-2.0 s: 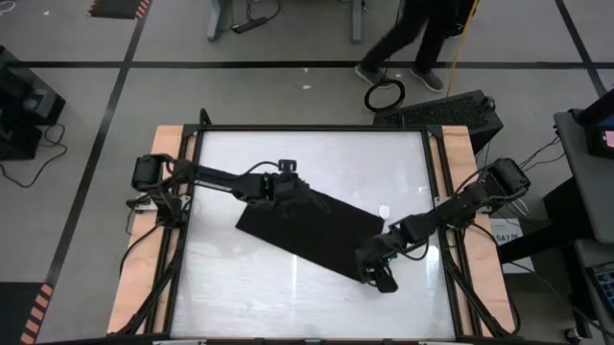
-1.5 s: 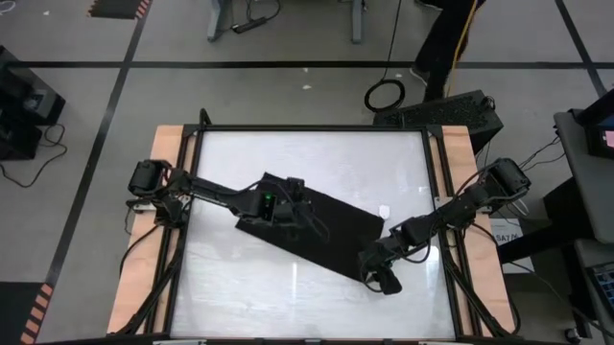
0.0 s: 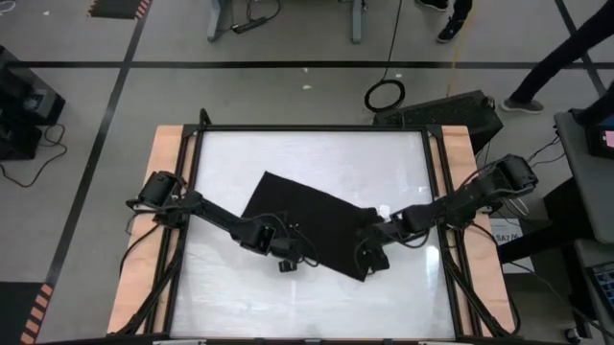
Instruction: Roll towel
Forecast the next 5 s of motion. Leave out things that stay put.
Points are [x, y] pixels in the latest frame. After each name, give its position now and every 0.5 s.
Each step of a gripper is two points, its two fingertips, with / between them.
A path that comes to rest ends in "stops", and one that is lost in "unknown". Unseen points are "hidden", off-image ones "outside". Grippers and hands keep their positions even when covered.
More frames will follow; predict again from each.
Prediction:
black towel: [310, 226] [307, 218] [305, 210] [304, 208] [303, 214] [303, 221] stops
robot's left gripper: [297, 234]/[298, 244] [296, 215]/[295, 224] [286, 201]/[284, 209] [301, 221]/[300, 231] [297, 222]/[295, 231] [294, 220]/[292, 229] [292, 260]/[288, 270] [288, 275]/[282, 290] [283, 282]/[277, 298] [282, 280]/[277, 293] [279, 283]/[279, 283]
robot's right gripper: [357, 250]/[355, 241] [362, 256]/[362, 248] [352, 267]/[351, 259] [345, 235]/[345, 226] [347, 246]/[346, 238] [339, 266]/[337, 257] [351, 276]/[345, 265] [346, 278]/[341, 267] [344, 279]/[339, 269] [341, 275]/[337, 267] [341, 274]/[340, 273]

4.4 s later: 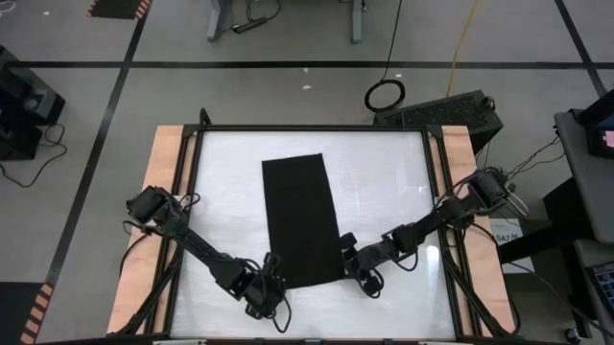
black towel: [303, 222] [303, 222] [309, 229] [314, 235] [315, 235] [315, 232] stops
robot's left gripper: [282, 278]/[277, 293] [279, 283]/[278, 286] [283, 284]/[283, 284] [287, 305]/[287, 305] [292, 295]/[292, 295] [285, 280]/[285, 280] [288, 277]/[288, 278] [289, 279]/[289, 280] [291, 268]/[289, 277] [297, 278]/[293, 293] [299, 273]/[296, 287]
robot's right gripper: [342, 277]/[337, 268] [340, 273]/[340, 272] [346, 283]/[346, 283] [351, 291]/[351, 290] [347, 284]/[347, 284] [349, 275]/[349, 275] [352, 273]/[352, 273] stops

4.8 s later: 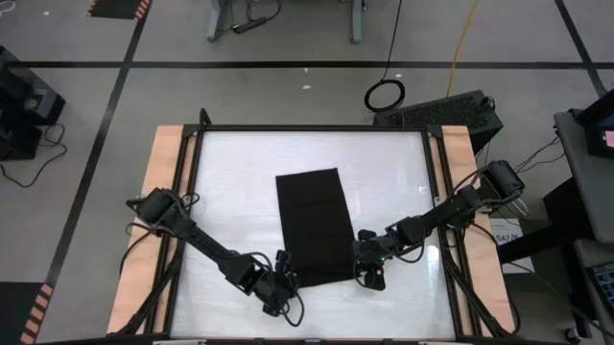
robot's left gripper: [299, 275]/[295, 289] [299, 275]/[298, 281] [297, 271]/[297, 271] [297, 276]/[297, 277] [298, 279]/[298, 279] [298, 278]/[298, 279] [295, 289]/[295, 289] [291, 297]/[291, 298] [296, 294]/[296, 295] [296, 296]/[296, 297] [300, 290]/[303, 304]
robot's right gripper: [355, 270]/[355, 270] [355, 270]/[355, 270] [364, 272]/[359, 262] [365, 280]/[359, 268] [359, 275]/[354, 263] [360, 272]/[358, 266] [367, 284]/[367, 284] [361, 282]/[361, 282] [363, 283]/[363, 282] [358, 280]/[358, 279] [357, 277]/[357, 277]

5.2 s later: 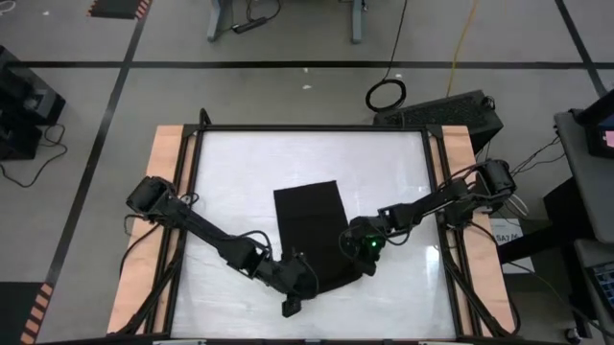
robot's left gripper: [312, 283]/[313, 298] [316, 276]/[318, 290] [313, 273]/[315, 286] [313, 277]/[313, 282] [310, 276]/[310, 280] [311, 273]/[311, 277] [310, 274]/[310, 278] [309, 274]/[310, 278] [310, 272]/[311, 276] [310, 272]/[311, 276] [310, 267]/[310, 279]
robot's right gripper: [356, 276]/[356, 275] [352, 270]/[352, 270] [355, 270]/[355, 270] [357, 270]/[357, 269] [362, 270]/[357, 260] [359, 276]/[354, 263] [357, 277]/[352, 264] [354, 274]/[349, 261] [357, 280]/[351, 267] stops

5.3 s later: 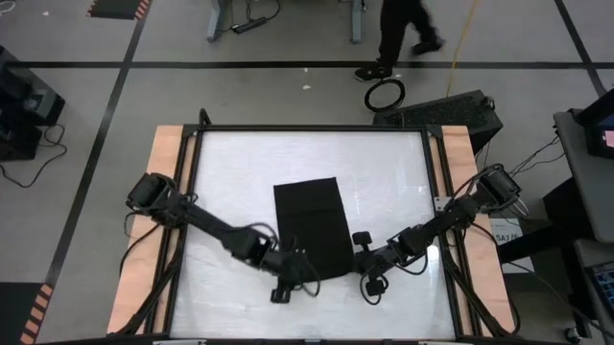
black towel: [314, 230] [314, 233] [318, 239] [318, 246] [316, 248] [317, 248] [319, 248] [319, 245] [322, 248] stops
robot's left gripper: [304, 269]/[302, 283] [296, 271]/[294, 291] [293, 279]/[293, 284] [293, 298]/[293, 299] [296, 290]/[296, 291] [292, 289]/[292, 289] [297, 286]/[297, 286] [298, 283]/[298, 283] [296, 289]/[296, 290] [295, 294]/[294, 302] [307, 287]/[305, 297]
robot's right gripper: [352, 267]/[352, 267] [351, 272]/[351, 271] [353, 283]/[353, 282] [356, 290]/[356, 289] [350, 286]/[351, 285] [353, 283]/[350, 275] [364, 296]/[359, 286] [360, 290]/[356, 280] [357, 289]/[357, 288] [359, 299]/[359, 299] [352, 287]/[352, 287]

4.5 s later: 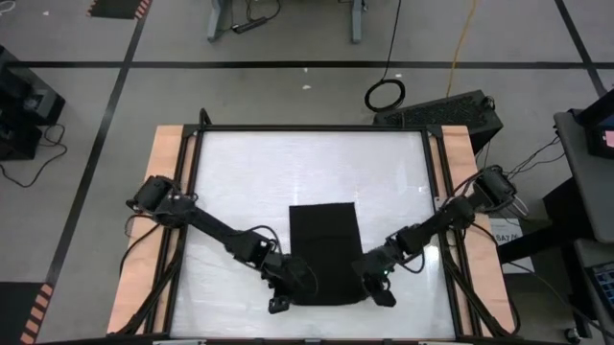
black towel: [325, 254] [324, 250] [324, 250] [324, 250] [324, 251] [324, 251] [324, 250] [329, 253] [334, 257] [339, 260] [341, 261]
robot's left gripper: [295, 295]/[295, 303] [307, 287]/[305, 297] [309, 291]/[307, 301] [307, 284]/[305, 295] [305, 292]/[305, 293] [309, 288]/[308, 290] [309, 286]/[309, 288] [308, 298]/[308, 299] [310, 297]/[310, 298] [311, 294]/[311, 296] [314, 290]/[313, 299]
robot's right gripper: [359, 299]/[359, 298] [352, 285]/[352, 285] [350, 279]/[350, 279] [348, 279]/[348, 279] [356, 282]/[353, 273] [364, 296]/[356, 282] [362, 291]/[357, 278] [362, 292]/[362, 291] [370, 309]/[370, 309] [372, 301]/[372, 300] [374, 299]/[374, 299]

